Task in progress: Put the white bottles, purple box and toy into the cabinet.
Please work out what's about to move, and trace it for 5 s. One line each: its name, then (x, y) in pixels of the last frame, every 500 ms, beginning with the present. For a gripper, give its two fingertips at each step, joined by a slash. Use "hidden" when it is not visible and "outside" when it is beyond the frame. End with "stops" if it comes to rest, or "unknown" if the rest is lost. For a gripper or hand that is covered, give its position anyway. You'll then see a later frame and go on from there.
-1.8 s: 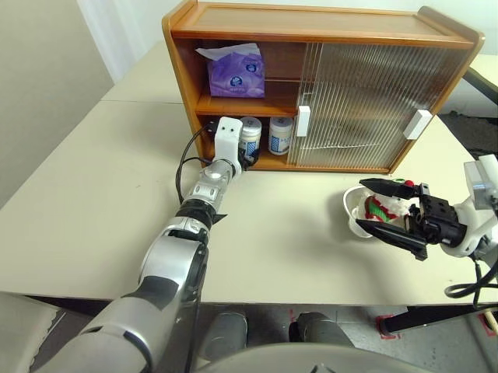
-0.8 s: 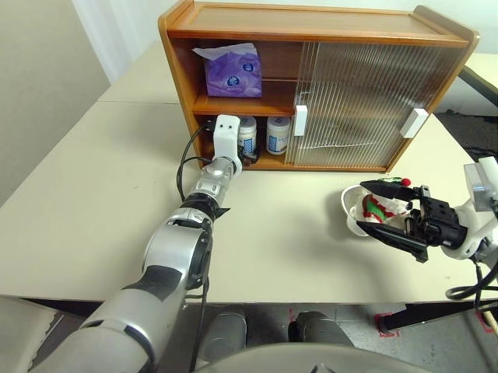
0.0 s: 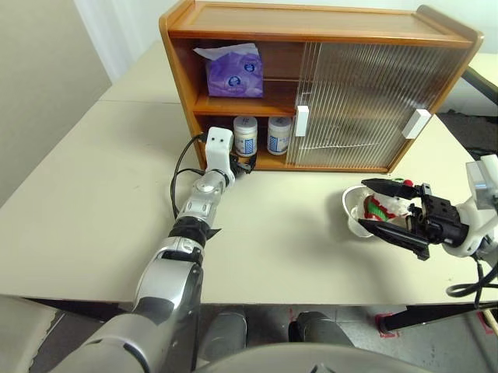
ribbed glass sliding door with white handle: (360, 106) (362, 106) (360, 106) (358, 106) (355, 106) (342, 106) (324, 106) (304, 106) (283, 106) (264, 106) (244, 106)
cracked ribbed glass sliding door: (366, 108) (369, 108) (366, 108) (364, 108) (362, 107) (357, 106) (349, 106) (341, 105) stops
white plush dog with green hat: (385, 205) (387, 207) (384, 205) (383, 204) (381, 204) (377, 201) (371, 198) (364, 195) (361, 193) (362, 194) (364, 196)
steel bowl with ear handles: (378, 211) (380, 213) (377, 211) (376, 211) (374, 210) (371, 207) (365, 204) (359, 200) stops
left gripper: (229, 148)/(257, 154) (260, 160)/(271, 169) (319, 143)/(321, 145) (324, 120)/(326, 124) (314, 116)/(316, 119) (302, 115)/(303, 118) (285, 113)/(287, 116) (267, 112)/(269, 115) (248, 112)/(249, 115) (228, 112)/(230, 115) (209, 112)/(211, 115)

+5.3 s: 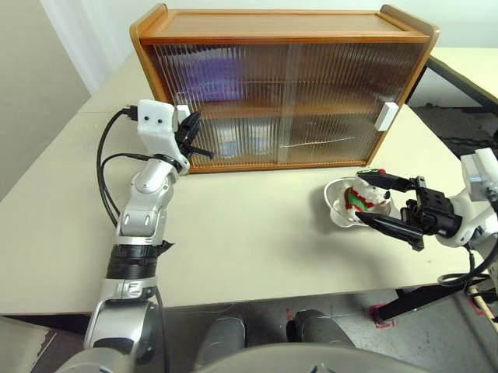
white bottle with blue label: (226, 140) (228, 140) (242, 137) (248, 136) stops
ribbed glass sliding door with white handle: (233, 106) (229, 106) (244, 104) (251, 103) stops
cracked ribbed glass sliding door: (341, 105) (343, 105) (362, 107) (371, 109) (371, 109) (372, 109) (372, 109) (365, 108) (353, 107) (336, 107) (324, 106)
white plush dog with green hat: (365, 197) (366, 197) (381, 205) (388, 209) stops
steel bowl with ear handles: (360, 202) (361, 203) (375, 211) (382, 215) stops
left gripper: (198, 112)/(200, 115) (192, 112)/(195, 115) (223, 131)/(242, 152) (226, 166)/(241, 195) (227, 180)/(239, 212) (229, 185)/(240, 217) stops
right gripper: (357, 174)/(355, 213) (355, 175)/(354, 214) (364, 170)/(361, 208) (405, 145)/(403, 156) (441, 125)/(439, 129) (445, 122)/(443, 126) (439, 123)/(437, 127) (426, 123)/(424, 127) (411, 123)/(409, 127) (395, 119)/(393, 124) (382, 121)/(379, 125)

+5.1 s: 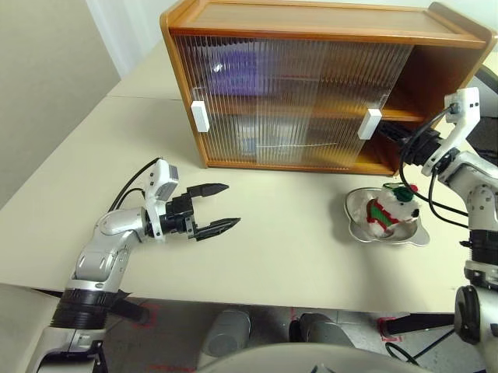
white bottle with blue label: (248, 136) (249, 136) (251, 136) (254, 136) (259, 135) (260, 135) (255, 136) (249, 136) stops
ribbed glass sliding door with white handle: (251, 103) (253, 102) (254, 102) (258, 102) (264, 101) (264, 101) (259, 102) (252, 103) stops
cracked ribbed glass sliding door: (321, 106) (304, 105) (287, 104) (281, 104) (285, 104) (284, 103) (278, 103) (272, 103) stops
white plush dog with green hat: (390, 209) (392, 210) (393, 211) (396, 213) (400, 217) (400, 217) (395, 214) (390, 210) (389, 210) (387, 211) (402, 173)
steel bowl with ear handles: (384, 216) (385, 217) (387, 217) (390, 219) (394, 223) (394, 223) (389, 220) (384, 217) stops
left gripper: (230, 186)/(240, 218) (230, 175)/(242, 207) (230, 161)/(244, 193) (230, 157)/(246, 189) (231, 155)/(247, 186) (234, 148)/(249, 179) (235, 148)/(250, 178) (235, 148)/(249, 179) (235, 150)/(248, 181) (235, 150)/(248, 181) (237, 146)/(250, 178)
right gripper: (379, 121)/(377, 125) (362, 117)/(360, 121) (345, 115)/(343, 119) (346, 115)/(341, 121) (362, 117)/(352, 126) (395, 126)/(381, 142) (416, 153)/(407, 173) (409, 178)/(395, 200) (400, 186)/(391, 199) (395, 192)/(392, 196) (423, 142)/(419, 146)

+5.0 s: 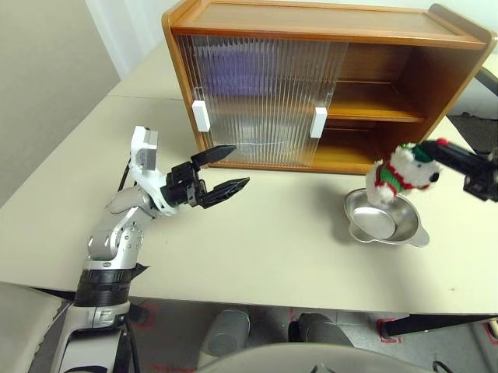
white plush dog with green hat: (402, 173) (425, 85) (402, 86) (383, 88) (375, 84) (380, 80) (386, 79) stops
right gripper: (423, 142)/(419, 146) (465, 43)/(459, 47) (433, 55)/(428, 59) (405, 71)/(400, 75) (390, 89)/(386, 92) (400, 93)/(392, 96) (422, 101)/(395, 106) (416, 146)/(406, 154) (439, 197)/(437, 200) (443, 223)/(441, 225) (429, 239)/(426, 241)

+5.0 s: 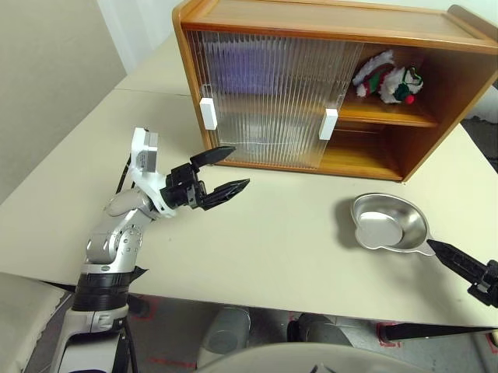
steel bowl with ear handles: (391, 222) (389, 221) (383, 219) (381, 191) (376, 172) (374, 155) (367, 148) (363, 139) stops
right gripper: (429, 239)/(426, 241) (418, 237)/(416, 239) (417, 233)/(416, 235) (414, 208)/(412, 210) (406, 189)/(403, 191) (398, 171)/(396, 174) (388, 162)/(385, 164) (381, 150)/(378, 152) (380, 145)/(376, 147) (388, 139)/(381, 142) (356, 176)/(352, 177)

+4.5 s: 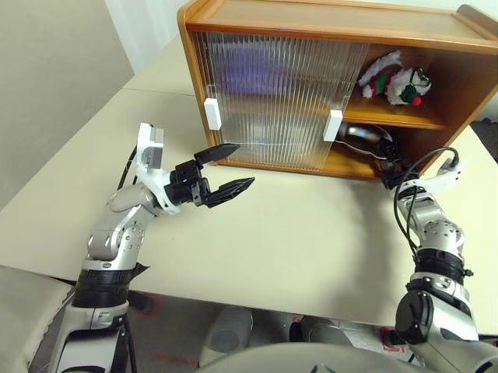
cracked ribbed glass sliding door: (284, 103) (281, 103) (277, 103) (280, 102) (284, 102) (303, 103) (322, 104) (353, 106) (377, 108) (382, 109) (378, 109)
right gripper: (388, 139)/(381, 142) (356, 176)/(352, 177) (319, 151)/(316, 152) (310, 130)/(307, 131) (316, 114)/(313, 116) (339, 113)/(335, 114) (361, 111)/(357, 112) (395, 113)/(391, 114) (421, 115)/(417, 116) (419, 116)/(416, 118) (403, 118)/(399, 119)

